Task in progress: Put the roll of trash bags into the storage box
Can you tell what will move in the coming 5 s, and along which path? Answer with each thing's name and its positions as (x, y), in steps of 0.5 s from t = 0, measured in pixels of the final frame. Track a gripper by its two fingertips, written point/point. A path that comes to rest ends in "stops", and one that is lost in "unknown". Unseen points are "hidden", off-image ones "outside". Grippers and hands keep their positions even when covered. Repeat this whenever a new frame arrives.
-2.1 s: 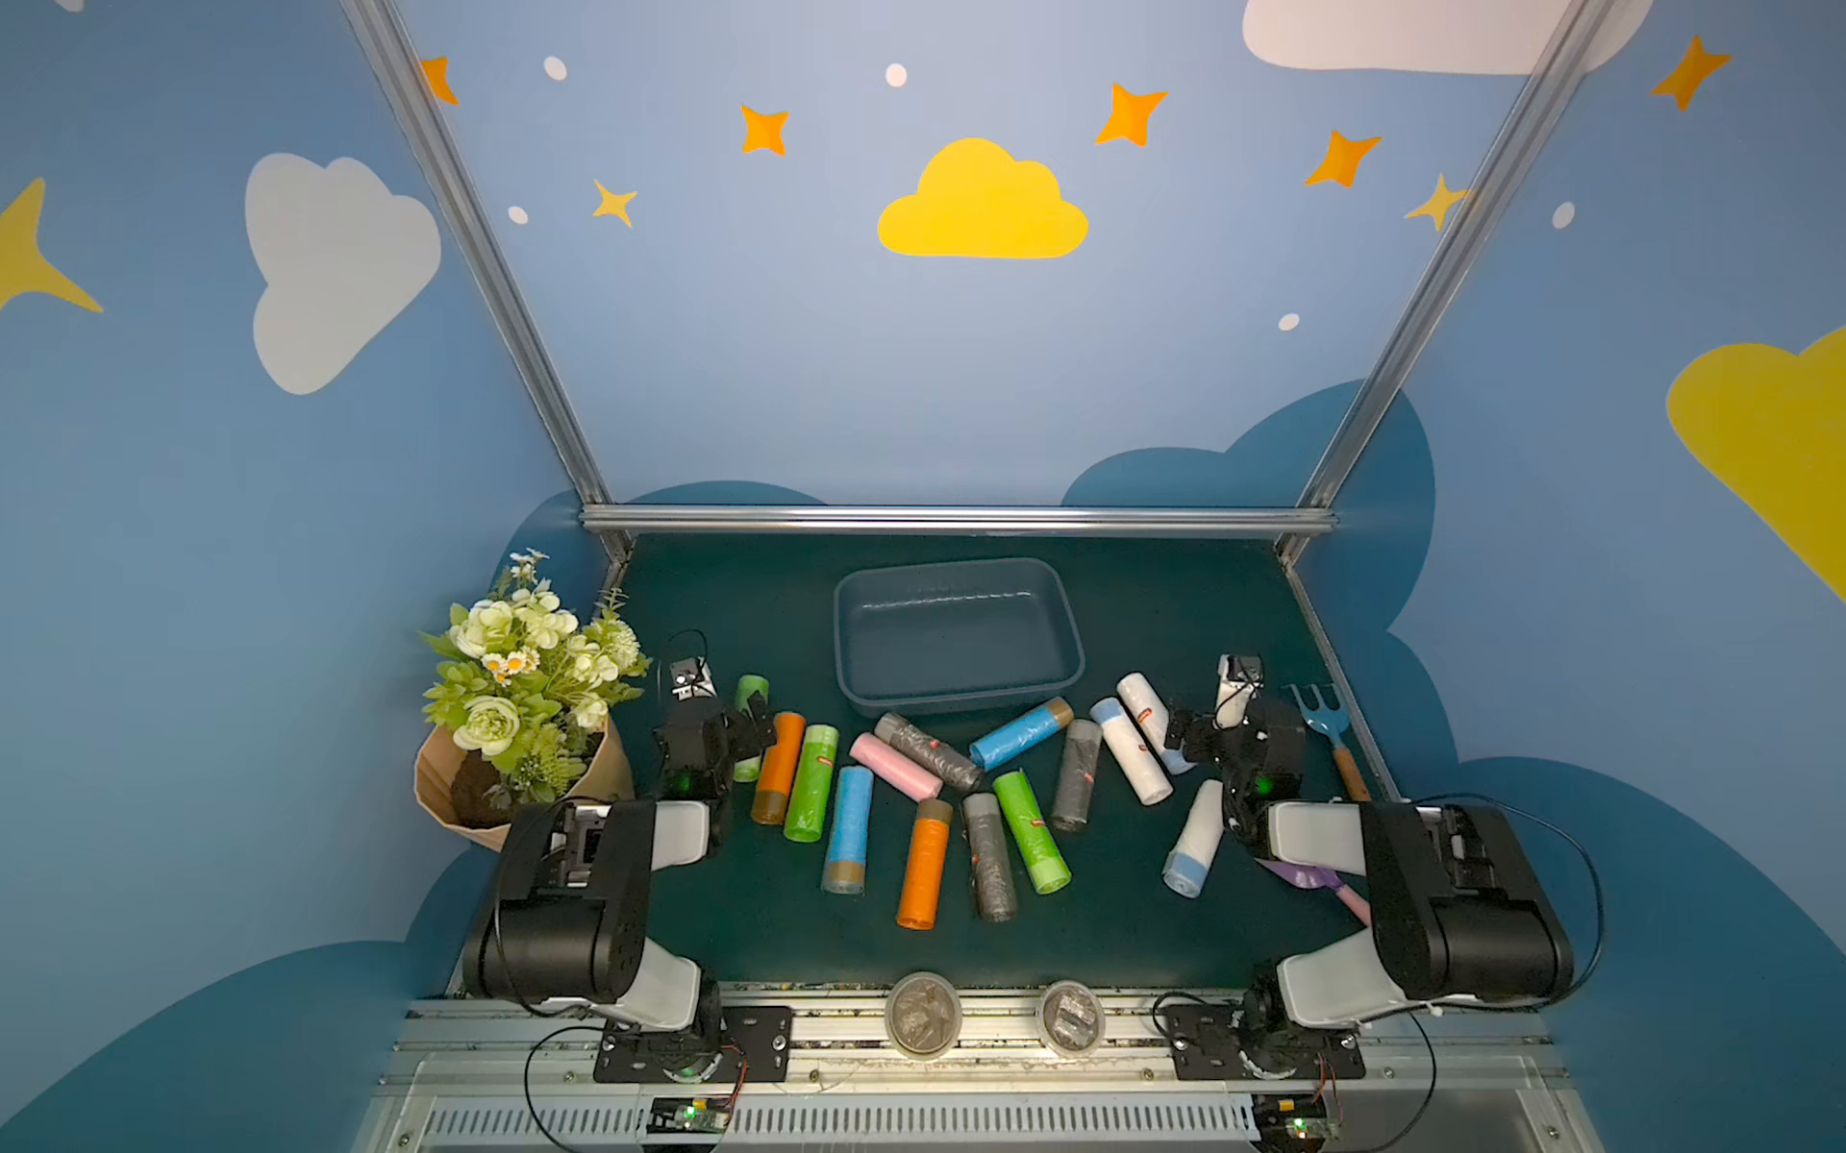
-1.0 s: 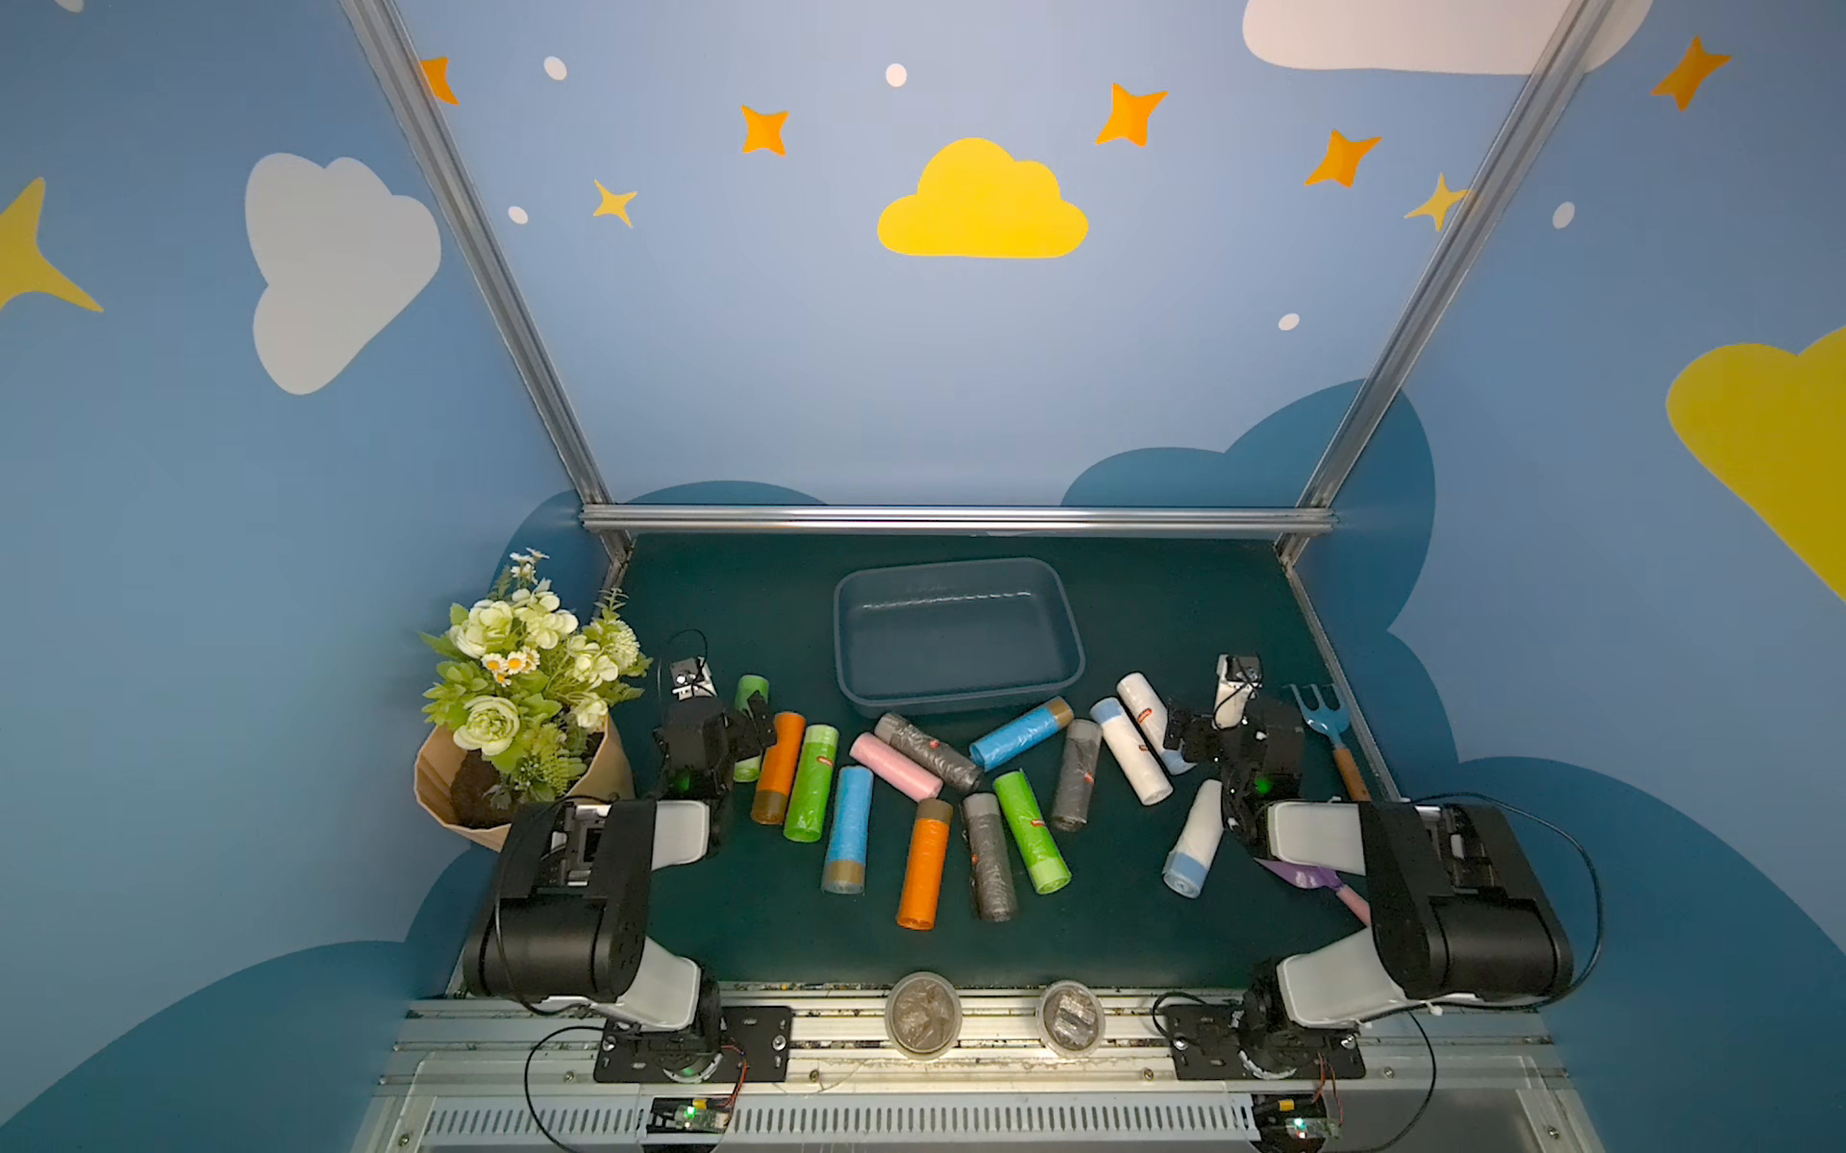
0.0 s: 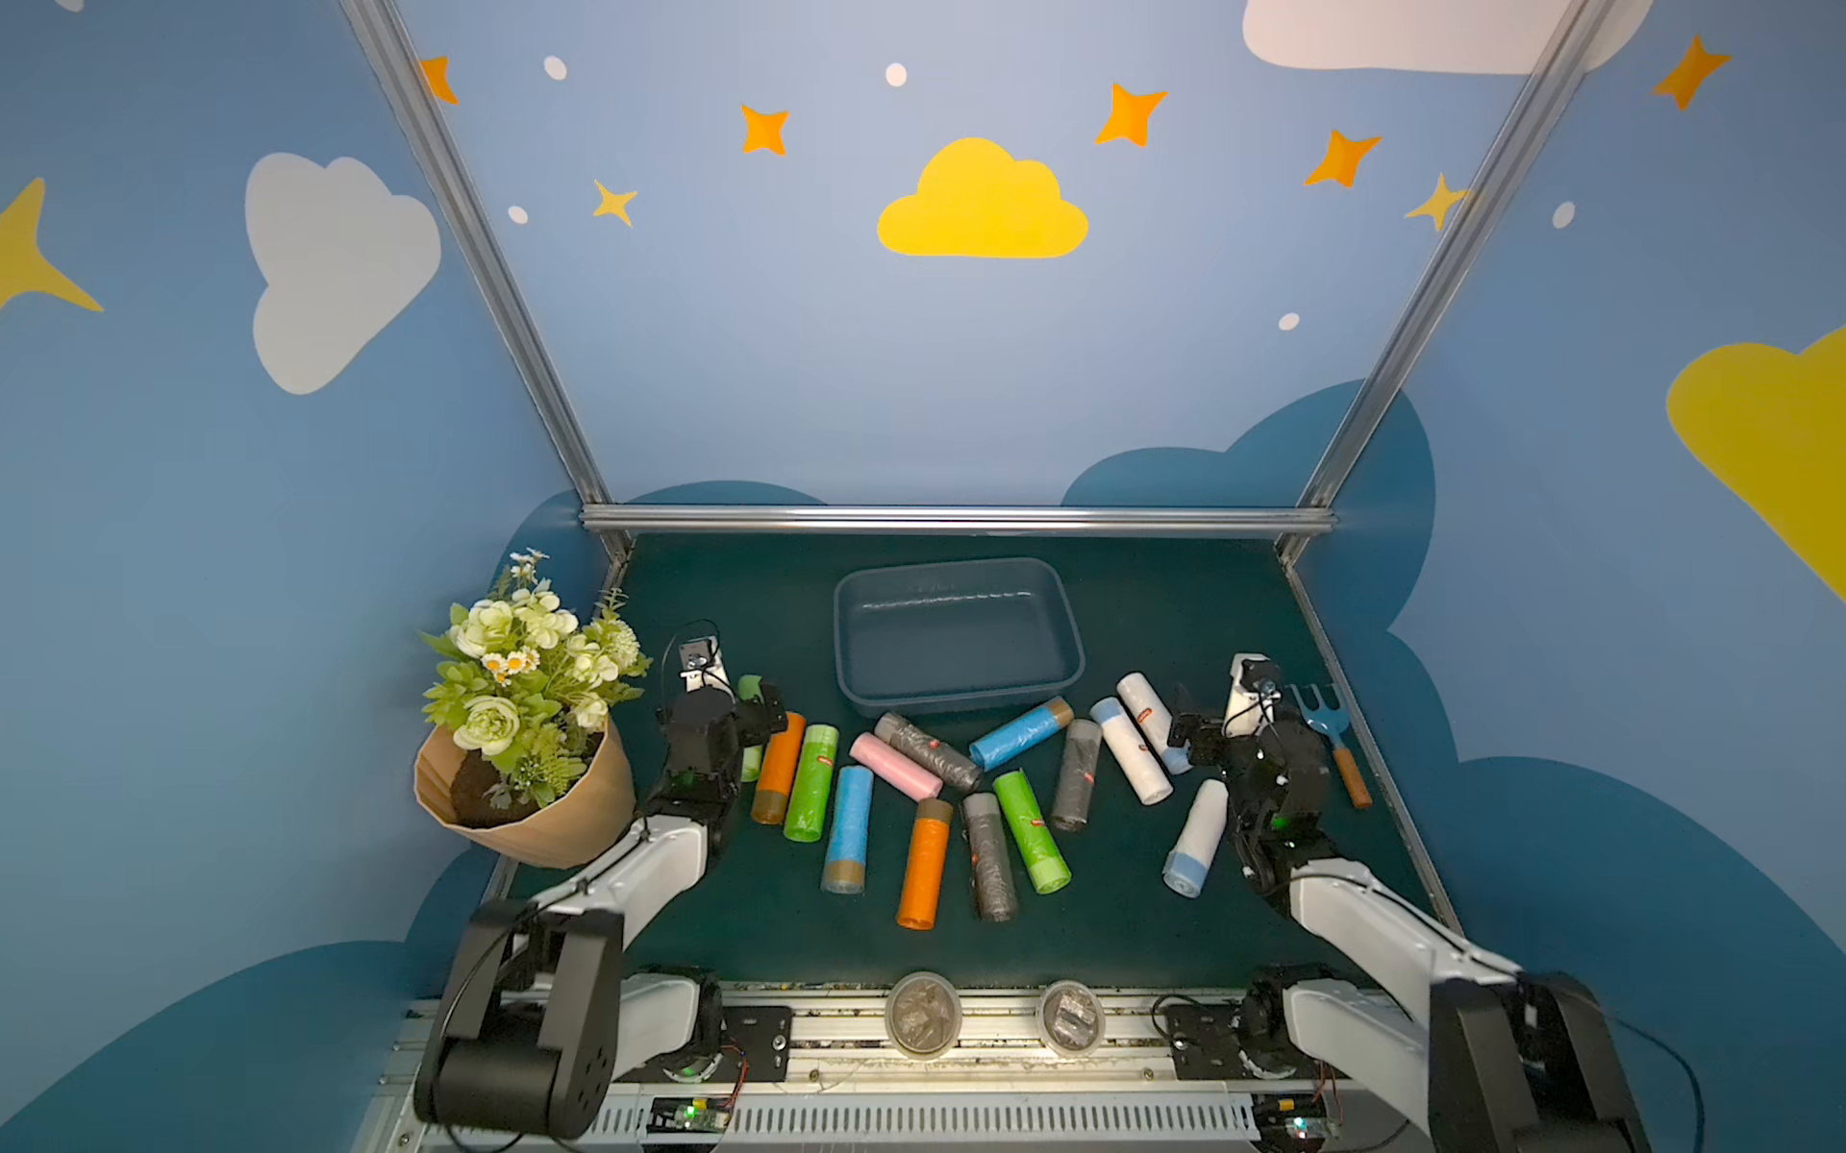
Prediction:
robot's left gripper: (697, 684)/(769, 676) (721, 690)/(798, 677) (676, 769)/(740, 743) (669, 793)/(719, 769) (672, 796)/(716, 775) stops
robot's right gripper: (1181, 686)/(1252, 687) (1064, 716)/(1130, 685) (913, 830)/(949, 754) (915, 875)/(946, 798) (914, 858)/(949, 785) (916, 856)/(952, 784) (916, 857)/(951, 784) (915, 858)/(950, 786) (919, 849)/(955, 780) (931, 834)/(970, 772) (931, 833)/(969, 771)

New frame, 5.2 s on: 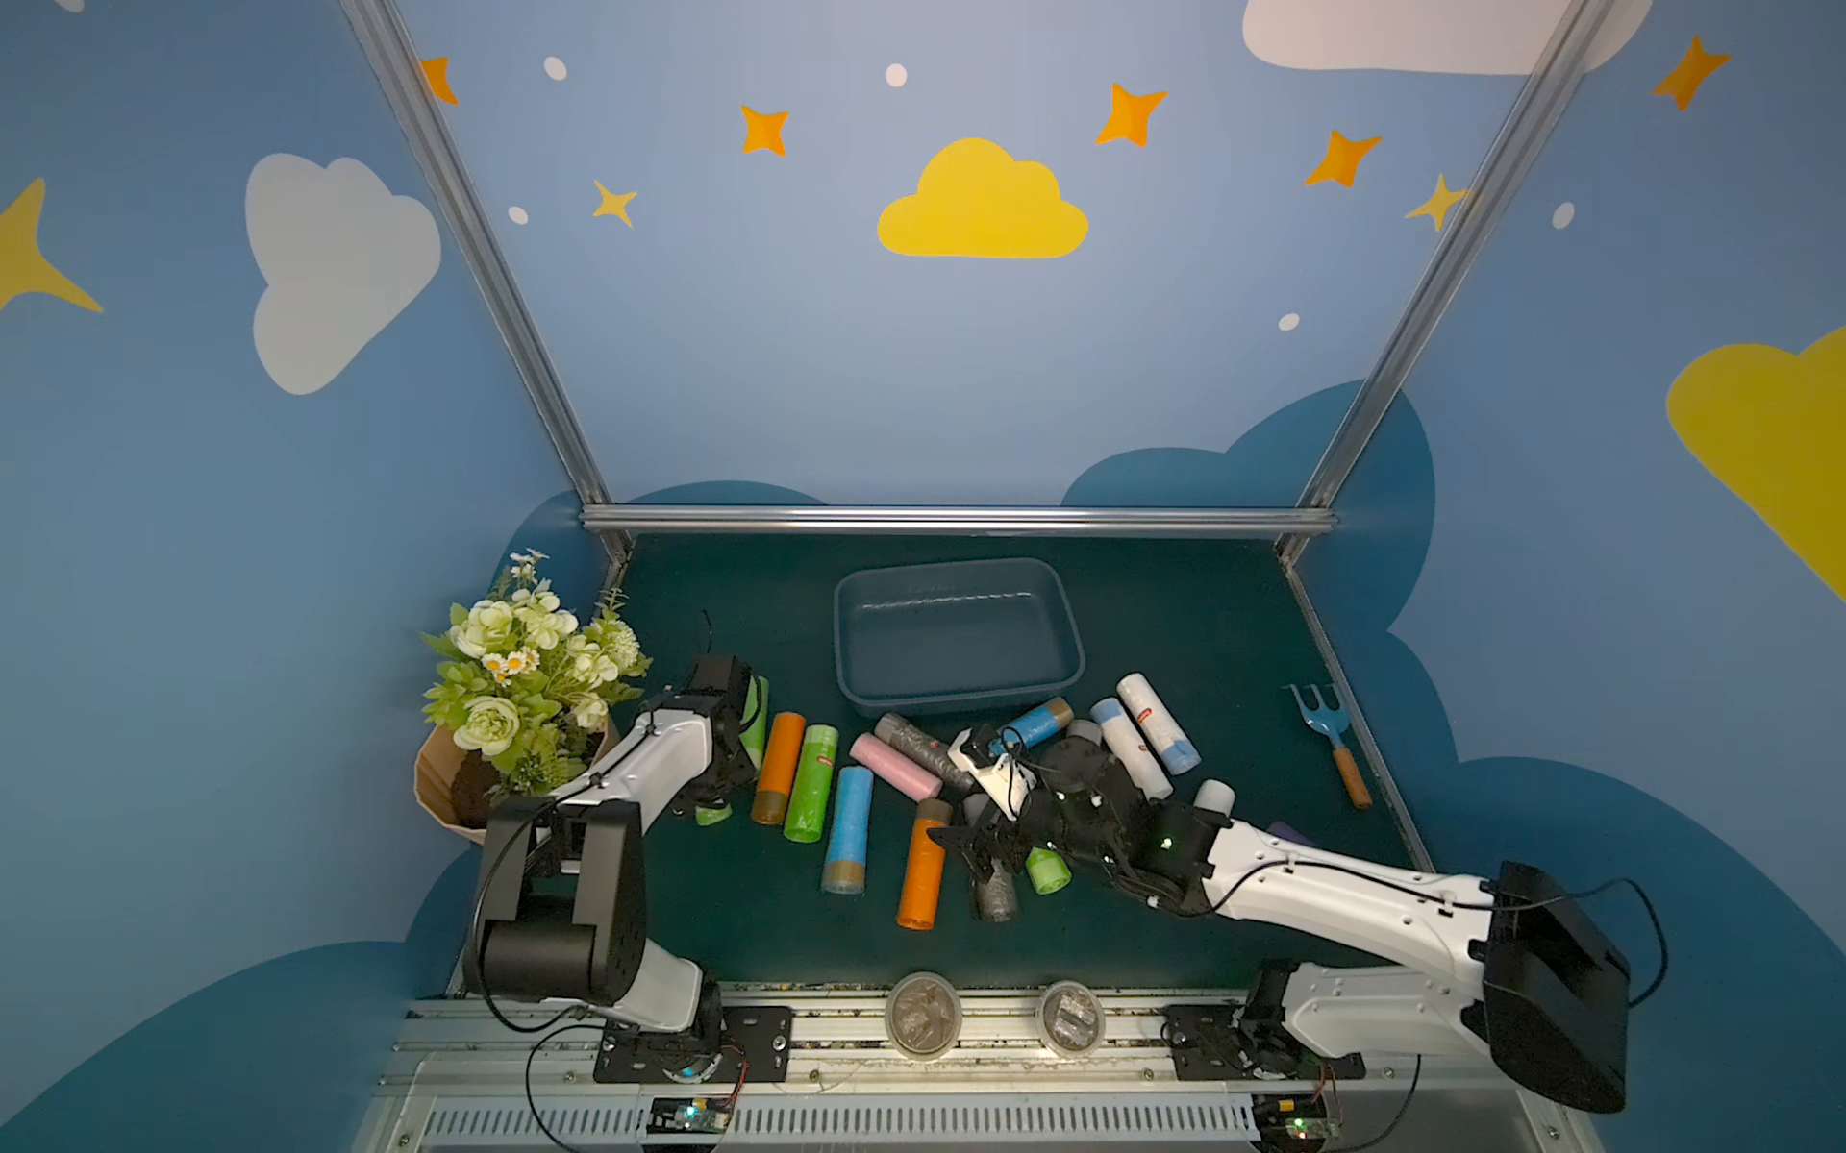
light green trash bag roll: (718, 770) (715, 761) (775, 699) (836, 659) (871, 641) stops
robot's left gripper: (688, 798)/(725, 782) (695, 789)/(720, 778) (755, 726)/(780, 719) (837, 669)/(860, 664) (858, 651)/(881, 647) (862, 666)/(885, 663) (860, 664)/(885, 662) (856, 666)/(883, 663) (853, 664)/(883, 661) (839, 659)/(872, 654) (735, 706)/(772, 694)
robot's right gripper: (932, 832)/(970, 770) (936, 826)/(974, 765) (960, 803)/(1002, 754) (980, 781)/(1025, 741) (986, 775)/(1031, 737) (987, 773)/(1032, 735) (987, 772)/(1033, 734) (987, 773)/(1033, 734) (987, 773)/(1033, 734) (987, 774)/(1033, 735) (968, 798)/(1012, 753)

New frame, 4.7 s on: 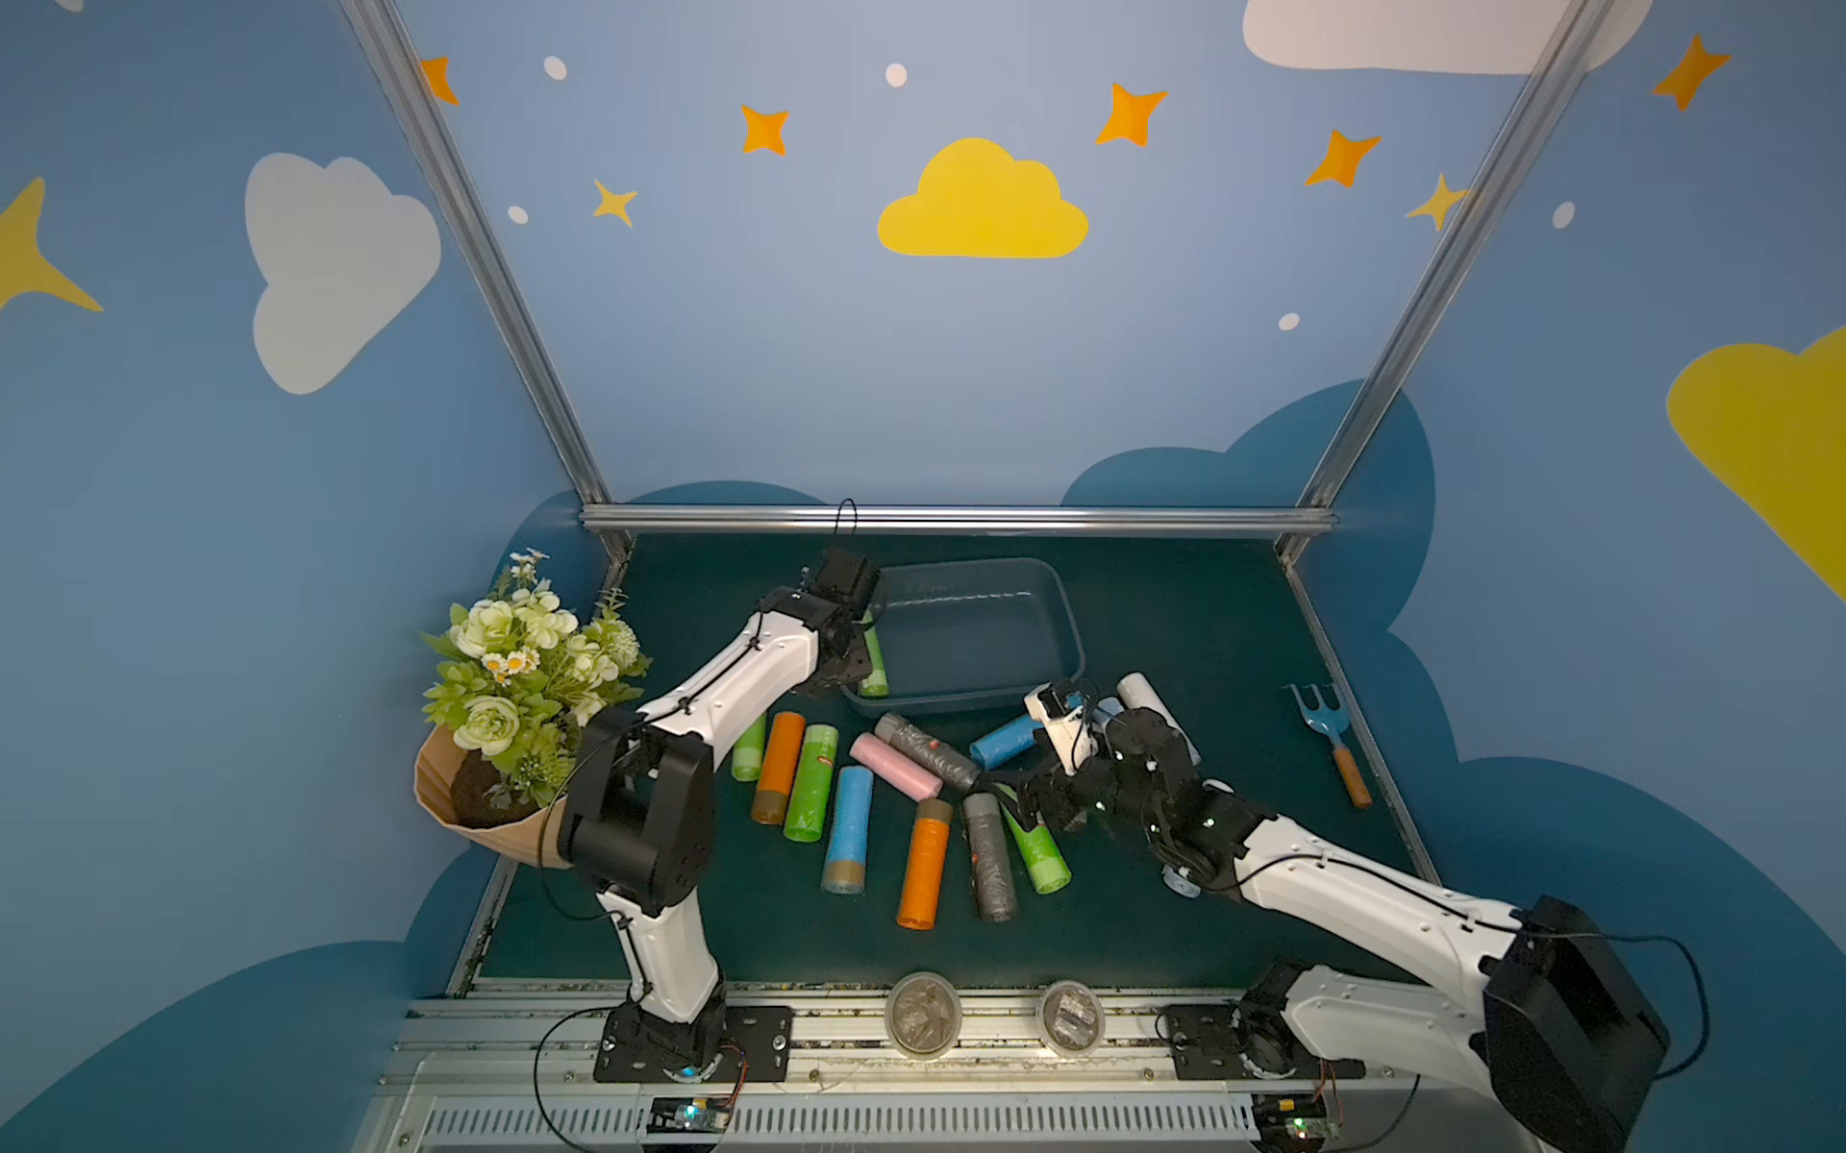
light green trash bag roll: (750, 729) (750, 729) (750, 729) (750, 729) (750, 729) (755, 729) (756, 725) (772, 694) (831, 656) (876, 635) (902, 633)
robot's left gripper: (814, 672)/(848, 666) (713, 728)/(752, 713) (722, 736)/(760, 721) (729, 736)/(767, 722) (734, 740)/(768, 728) (739, 738)/(763, 730) (738, 740)/(761, 732) (749, 704)/(773, 699) (818, 651)/(841, 648) (863, 621)/(886, 617) (891, 634)/(913, 630)
robot's right gripper: (986, 777)/(1032, 737) (946, 820)/(987, 767) (929, 834)/(967, 774) (930, 832)/(969, 772) (933, 827)/(972, 768) (935, 821)/(976, 764) (938, 817)/(978, 761) (945, 804)/(987, 753) (967, 790)/(1012, 745) stops

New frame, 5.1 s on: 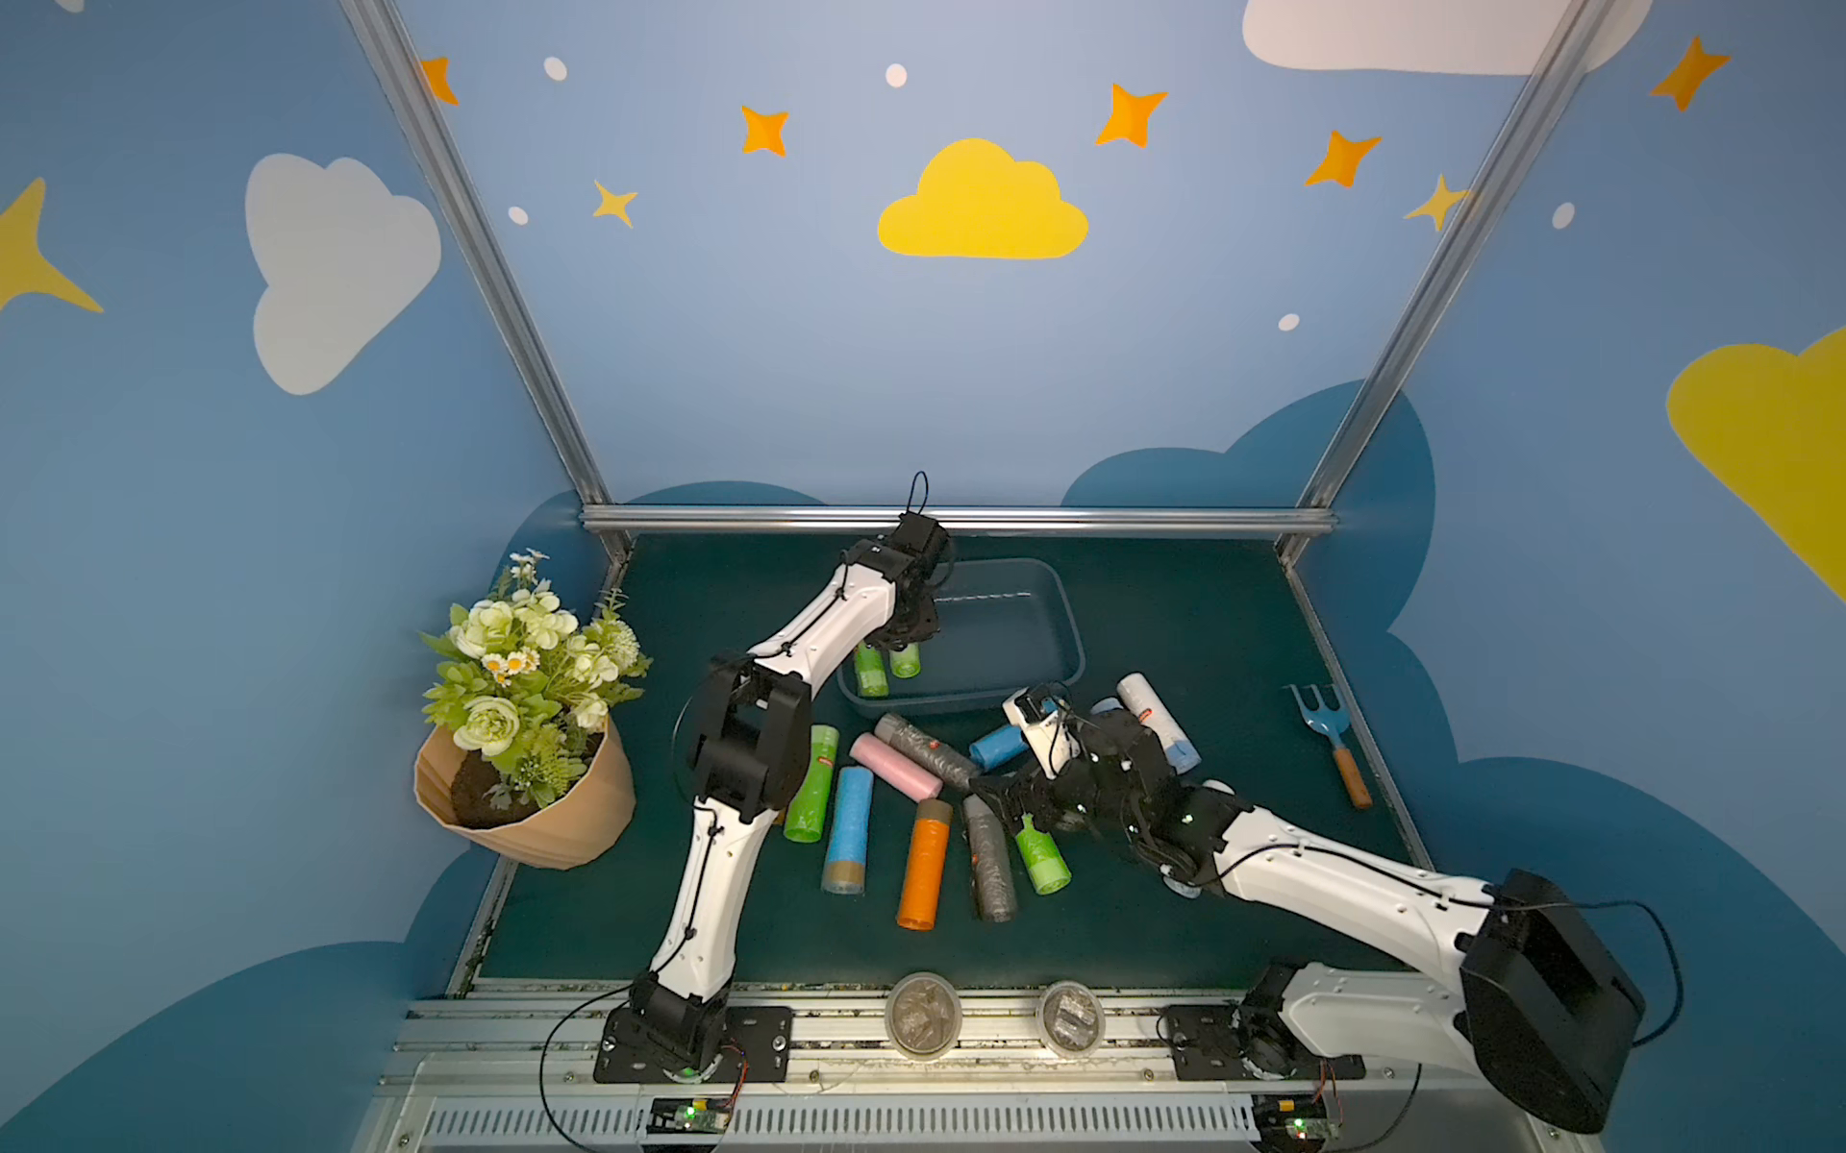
robot's left gripper: (892, 633)/(914, 630) (886, 641)/(909, 637) (880, 650)/(903, 647) (879, 649)/(902, 647) (878, 649)/(903, 647) (878, 649)/(904, 647) (874, 652)/(902, 649) (846, 658)/(878, 655) (767, 730)/(802, 722) (756, 771)/(794, 760) (759, 774)/(796, 764)
robot's right gripper: (974, 781)/(1020, 738) (974, 781)/(1020, 739) (974, 782)/(1020, 740) (974, 782)/(1021, 740) (975, 782)/(1021, 740) (975, 781)/(1021, 739) (975, 781)/(1021, 739) (972, 785)/(1018, 742) (939, 824)/(980, 768) stops

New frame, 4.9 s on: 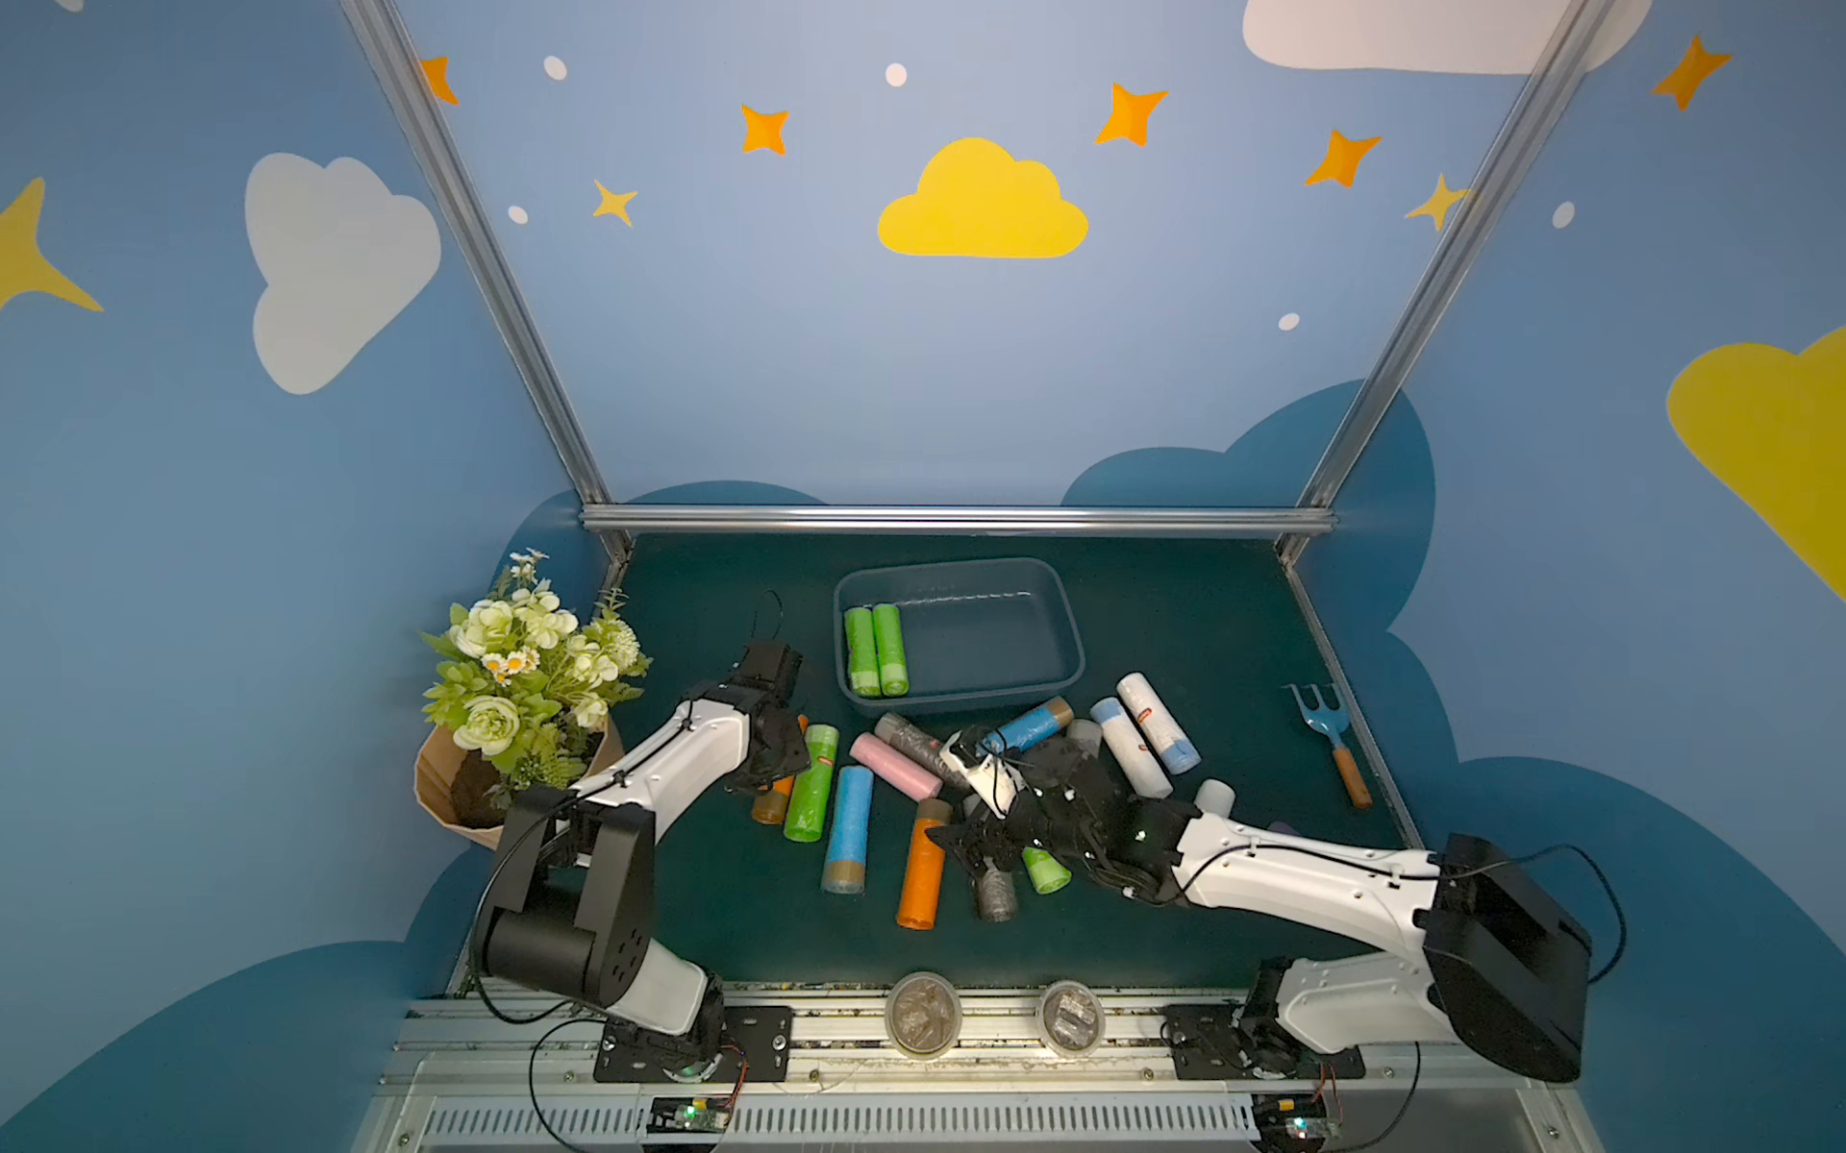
orange trash bag roll: (779, 767) (782, 767) (782, 767) (785, 738) (830, 681) (877, 642) (913, 631) (925, 633) stops
robot's left gripper: (758, 772)/(796, 762) (763, 779)/(800, 771) (762, 777)/(792, 770) (755, 749)/(784, 742) (803, 670)/(832, 665) (864, 640)/(892, 637) (906, 626)/(932, 623) (911, 634)/(936, 631) (909, 645)/(935, 642) stops
robot's right gripper: (930, 833)/(969, 775) (930, 833)/(970, 775) (931, 831)/(971, 773) (948, 800)/(992, 751) (974, 779)/(1020, 740) stops

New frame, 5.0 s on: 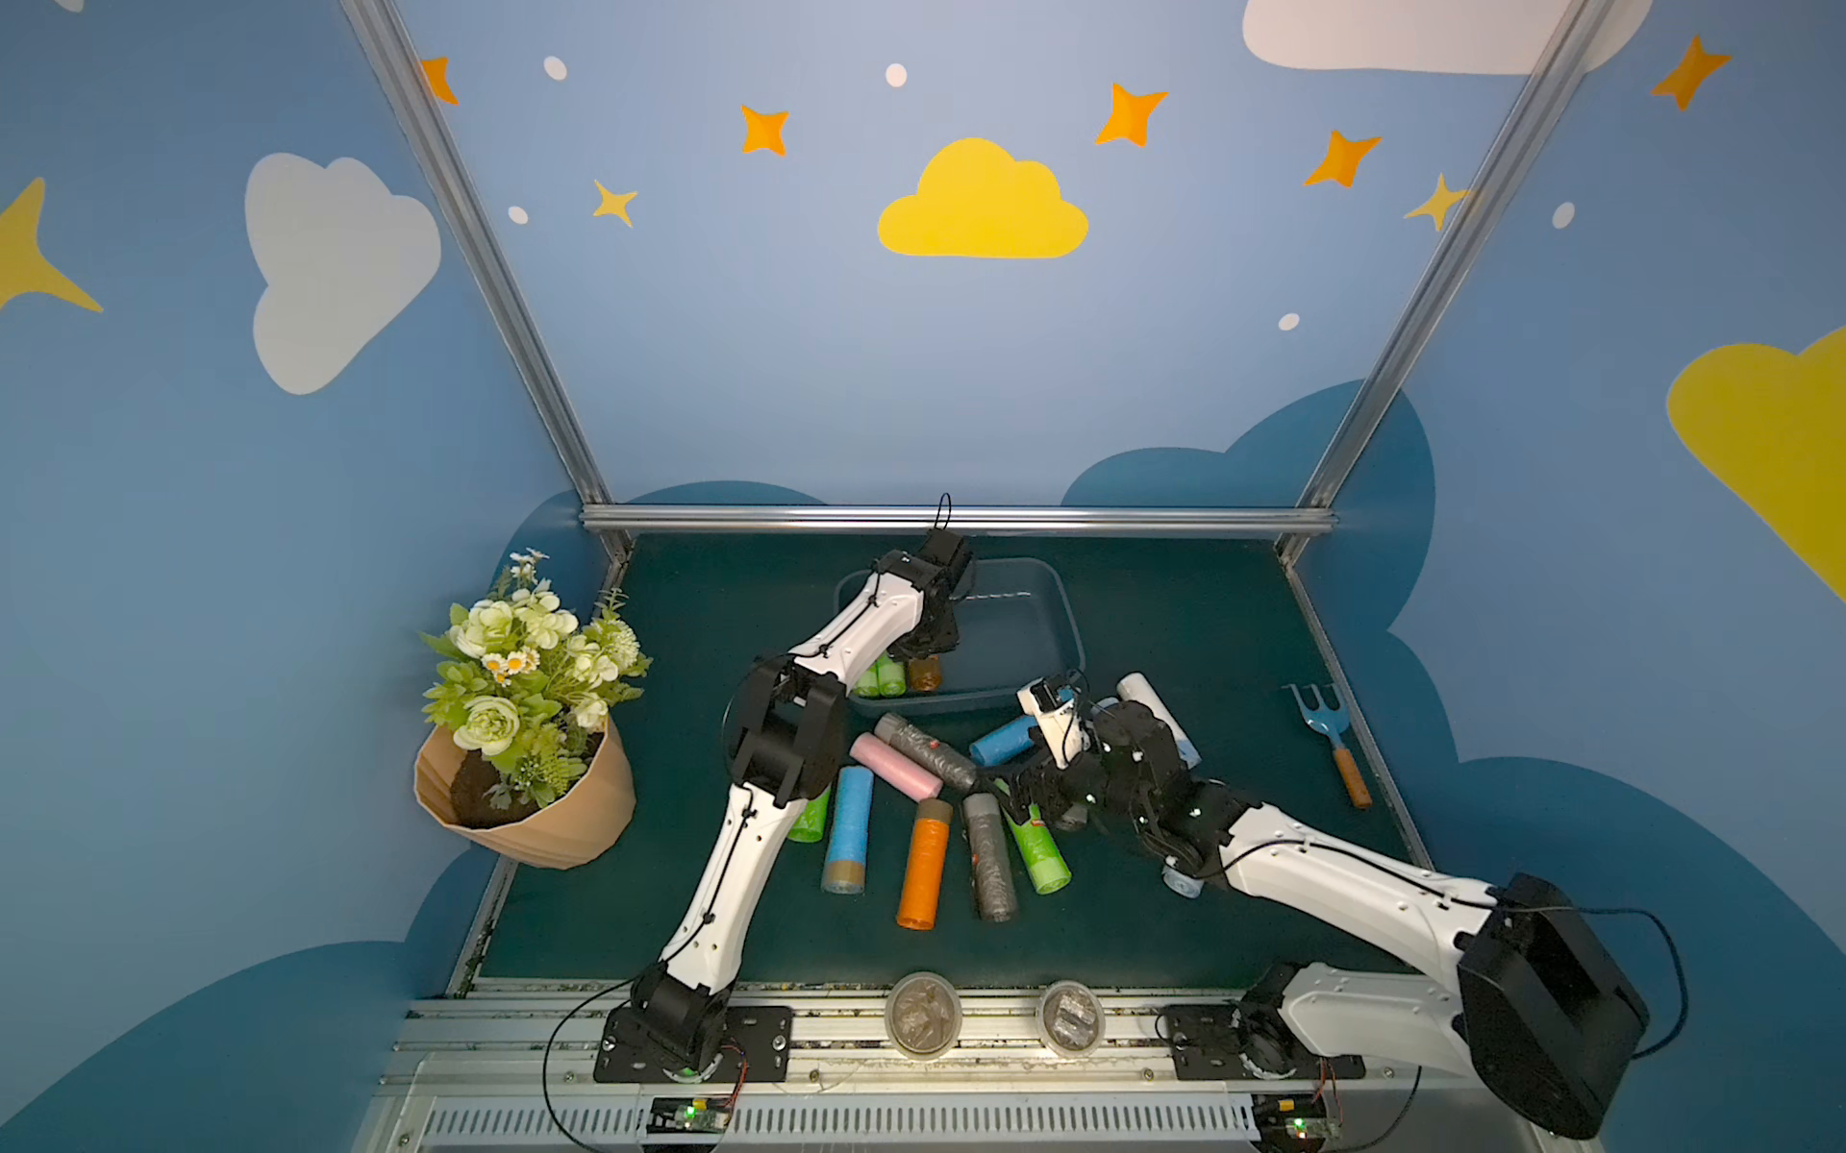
bright green trash bag roll: (811, 784) (811, 784) (811, 784) (811, 784) (811, 784) (811, 784) (811, 784) (813, 784) (814, 782) (808, 773) (833, 712)
robot's left gripper: (906, 648)/(935, 644) (906, 649)/(936, 645) (905, 646)/(938, 643) (900, 643)/(934, 640) (881, 647)/(917, 644) (816, 726)/(856, 722) (791, 778)/(833, 773) (793, 784)/(834, 780) (802, 789)/(831, 786) (792, 778)/(820, 775) (815, 713)/(842, 709)
robot's right gripper: (981, 772)/(1027, 735) (981, 771)/(1027, 735) (982, 771)/(1028, 735) (983, 769)/(1030, 733) (984, 769)/(1031, 734) (979, 778)/(1025, 742) (930, 834)/(966, 775) (932, 832)/(969, 772) (933, 831)/(970, 773) (944, 811)/(984, 758) (975, 780)/(1020, 741)

